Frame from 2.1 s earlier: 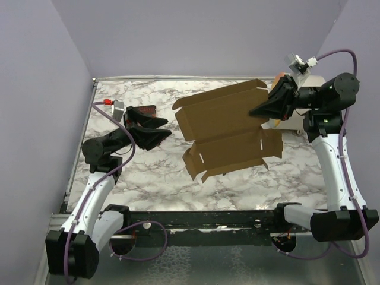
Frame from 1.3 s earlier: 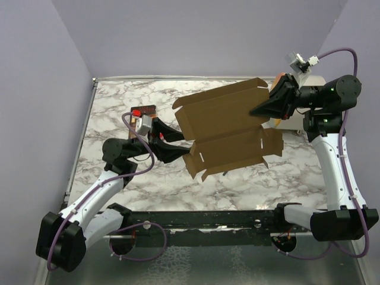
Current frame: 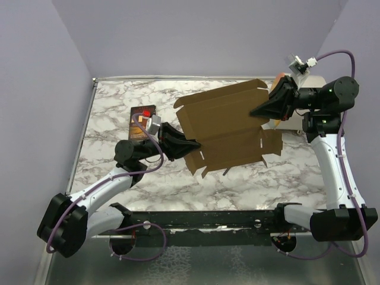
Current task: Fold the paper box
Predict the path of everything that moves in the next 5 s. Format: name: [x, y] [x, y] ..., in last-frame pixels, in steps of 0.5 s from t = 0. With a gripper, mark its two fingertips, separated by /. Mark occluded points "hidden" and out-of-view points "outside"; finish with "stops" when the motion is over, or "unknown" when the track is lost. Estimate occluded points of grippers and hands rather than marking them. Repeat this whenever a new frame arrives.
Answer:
brown cardboard box: [226, 127] [226, 129] [238, 105] [244, 87] [243, 84] stops
robot's left gripper: [200, 140]/[200, 143] [200, 141]/[200, 141] [166, 123]/[176, 136] [178, 142]/[185, 148] [188, 134]/[191, 145] [193, 133]/[195, 139] [198, 133]/[200, 139] [203, 135]/[204, 141] [197, 140]/[199, 150] [186, 133]/[188, 142] [197, 134]/[199, 142]
robot's right gripper: [250, 112]/[250, 110] [250, 112]/[250, 111] [262, 90]/[262, 89] [272, 72]/[272, 71] [272, 69]/[272, 68] [272, 69]/[272, 68] [271, 70]/[271, 69] stops

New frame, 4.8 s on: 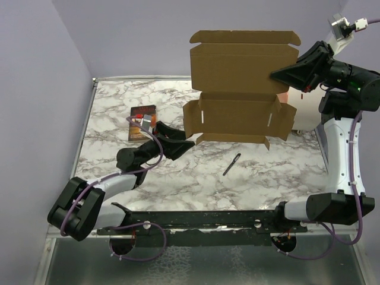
robot's left gripper: [192, 133]/[194, 141] [201, 133]/[202, 139] [205, 132]/[206, 137] [203, 131]/[205, 135] [183, 132]/[187, 140] [191, 129]/[193, 134] [200, 132]/[201, 138] [204, 133]/[205, 141] [209, 134]/[210, 140] [209, 133]/[209, 133] [206, 135]/[207, 140]

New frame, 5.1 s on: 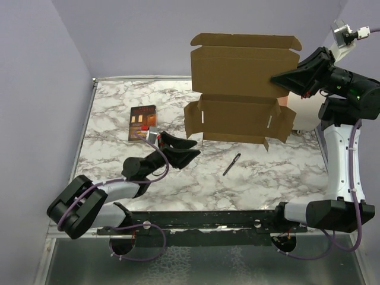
brown cardboard box: [242, 87] [239, 109] [236, 130] [235, 138] [235, 139] [235, 140] [234, 140] [234, 140] [234, 141] [231, 141] [222, 139]
robot's left gripper: [197, 141]/[199, 149] [169, 126]/[181, 140] [185, 97]/[199, 111] [201, 98]/[207, 109] [212, 115]/[213, 119] [212, 121]/[212, 121] [209, 117]/[210, 122] [208, 117]/[209, 121] [208, 120]/[208, 123] [208, 123]/[208, 123] [192, 131]/[192, 131]
robot's right gripper: [271, 76]/[271, 75] [264, 95]/[264, 93] [256, 118]/[256, 117] [254, 124]/[254, 123] [252, 125]/[252, 124] [252, 125]/[252, 124] [252, 126]/[252, 125] [252, 126]/[252, 125] [252, 126]/[252, 125] [252, 126]/[252, 124] [254, 136]/[255, 119]

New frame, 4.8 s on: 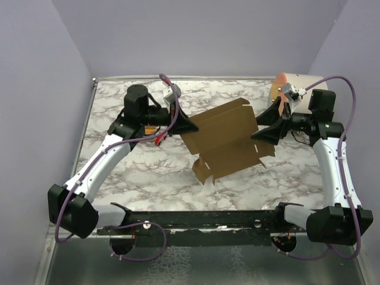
brown cardboard box: [226, 141] [214, 136] [210, 134] [209, 132] [208, 132] [208, 138] [205, 139] [198, 132] [197, 116] [204, 99] [209, 96]
robot's left gripper: [199, 127]/[199, 127] [184, 129]/[184, 129] [182, 130]/[182, 130] [182, 128]/[182, 128] [184, 126]/[184, 126] [184, 129]/[184, 129] [182, 133]/[182, 133] [173, 127]/[173, 127] [170, 121]/[170, 121] [172, 109]/[172, 109] [172, 109]/[172, 109]
robot's right gripper: [252, 134]/[251, 121] [254, 133]/[258, 116] [251, 136]/[257, 118] [252, 130]/[254, 123] [249, 129]/[249, 127] [242, 130]/[242, 129] [235, 133]/[235, 133] [232, 130]/[237, 120] [234, 147]/[240, 136] [237, 125]/[239, 118] [240, 119]/[242, 116]

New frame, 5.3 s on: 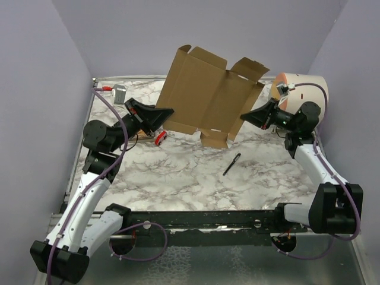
brown cardboard box: [210, 95] [214, 102] [211, 112] [205, 123] [202, 130] [201, 131] [198, 135] [196, 139] [196, 138] stops
robot's left gripper: [173, 108]/[173, 108] [194, 120]/[194, 120] [181, 119]/[181, 119] [176, 131]/[176, 131] [183, 134]/[183, 134] [182, 129]/[182, 129] [175, 127]/[175, 127] stops
robot's right gripper: [241, 115]/[241, 115] [234, 115]/[235, 115] [236, 120]/[236, 120] [227, 132]/[228, 132] [220, 143]/[223, 143] [214, 147]/[220, 145] [226, 146]/[230, 141] [235, 131]/[240, 122] [230, 134]/[235, 126] [226, 135]/[231, 127] [225, 125]/[226, 123]

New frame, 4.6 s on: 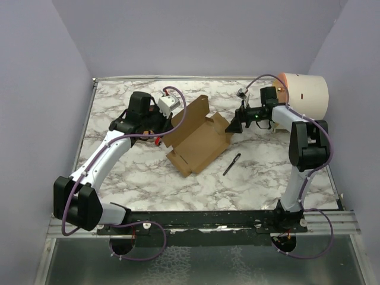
brown cardboard box: [197, 137] [197, 136] [196, 135] [193, 135] [195, 150] [195, 146] [194, 141] [195, 139] [196, 138] stops
robot's left gripper: [173, 127]/[173, 127] [173, 127]/[173, 127] [177, 121]/[177, 121] [184, 123]/[184, 123] [182, 133]/[182, 133] [181, 129]/[181, 129] [180, 128]/[180, 128] [181, 129]/[181, 129] [184, 127]/[184, 127] [188, 134]/[188, 134] [189, 137]/[189, 137]
robot's right gripper: [226, 130]/[231, 123] [224, 127]/[225, 126] [223, 130]/[223, 129] [217, 129]/[218, 128] [215, 135]/[218, 130] [225, 132]/[233, 115] [222, 124]/[227, 113] [222, 123]/[223, 122] [224, 124]/[225, 123] [226, 132]/[227, 131] [227, 135]/[227, 134]

